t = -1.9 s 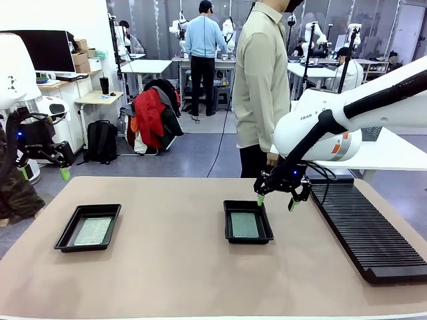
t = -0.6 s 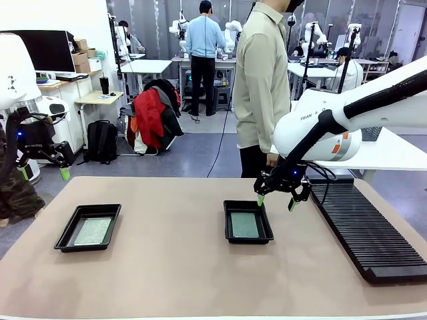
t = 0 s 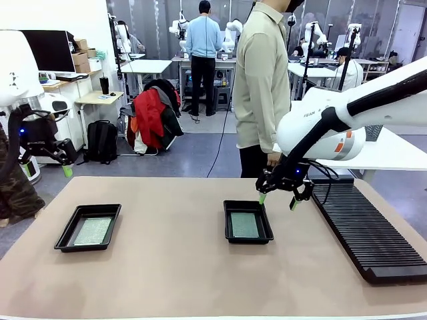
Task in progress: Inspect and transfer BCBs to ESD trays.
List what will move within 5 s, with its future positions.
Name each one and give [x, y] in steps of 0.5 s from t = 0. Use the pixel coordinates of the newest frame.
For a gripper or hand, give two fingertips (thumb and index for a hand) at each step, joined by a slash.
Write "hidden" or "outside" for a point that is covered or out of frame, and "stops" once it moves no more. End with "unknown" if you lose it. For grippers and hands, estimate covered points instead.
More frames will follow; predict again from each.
human hand: [282, 163]/[278, 166] [282, 163]/[278, 166] [282, 163]/[278, 166] [282, 163]/[278, 166] [282, 163]/[278, 166] [281, 163]/[277, 165] [281, 160]/[277, 162] [280, 156]/[276, 158] [280, 151]/[276, 154] stops
robot's left gripper: [67, 177]/[34, 175] [99, 164]/[65, 162] [153, 163]/[120, 162] [194, 171]/[164, 170] [218, 183]/[189, 183] [229, 195]/[201, 195] [238, 205]/[211, 204] [238, 213]/[211, 213] [239, 215]/[213, 215] stops
robot's right gripper: [290, 208]/[261, 202] [305, 205]/[279, 195] [321, 207]/[299, 193] [334, 210]/[316, 195] [340, 212]/[325, 197] stops

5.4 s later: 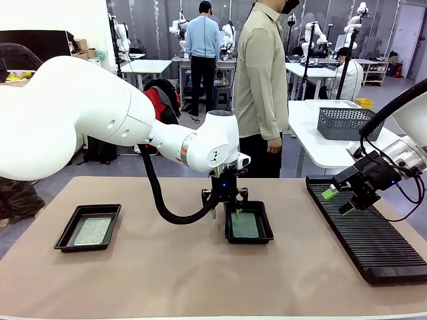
black tray with green circuit board: [248, 222] [248, 222] [247, 222] [247, 222] [246, 220] [236, 218] [220, 216] [191, 218] [164, 220] [151, 222] [150, 225]
human hand: [282, 149]/[278, 152] [281, 149]/[277, 152] [281, 149]/[277, 153] [281, 150]/[277, 153] [283, 152]/[279, 155] [284, 155]/[280, 158] [286, 159]/[282, 162] stops
robot's left gripper: [236, 217]/[217, 217] [233, 217]/[222, 218] [229, 219]/[225, 219] [228, 219]/[227, 219] [229, 217]/[228, 217] [221, 214]/[220, 214] [203, 213]/[202, 213] [175, 217]/[174, 217] [147, 218]/[146, 218] [136, 220]/[135, 220] [135, 224]/[134, 224]

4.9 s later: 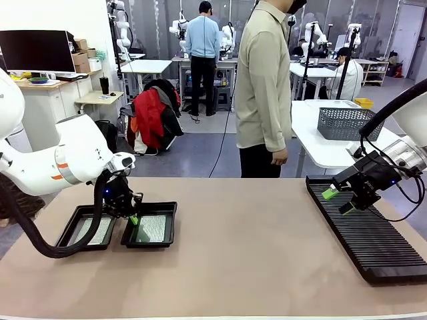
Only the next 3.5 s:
robot's left gripper: [135, 223]/[134, 223] [135, 224]/[134, 224] [136, 224]/[133, 225] [138, 219]/[124, 221] [136, 210]/[109, 212] [129, 200]/[96, 201] [125, 195]/[90, 196] [124, 194]/[89, 195]

